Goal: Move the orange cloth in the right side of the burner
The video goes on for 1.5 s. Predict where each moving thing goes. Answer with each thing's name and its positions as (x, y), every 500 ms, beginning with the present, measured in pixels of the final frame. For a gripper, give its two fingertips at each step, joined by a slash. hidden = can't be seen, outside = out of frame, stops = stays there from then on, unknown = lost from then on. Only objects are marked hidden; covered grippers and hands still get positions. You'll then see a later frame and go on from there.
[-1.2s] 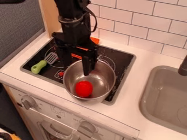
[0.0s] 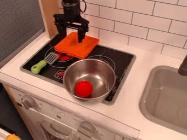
orange cloth: (77, 45) (78, 44) (93, 50) (129, 64)
black robot gripper: (63, 38)/(80, 42) (66, 41)/(82, 45) (82, 47)/(99, 52) (117, 60)/(136, 67)

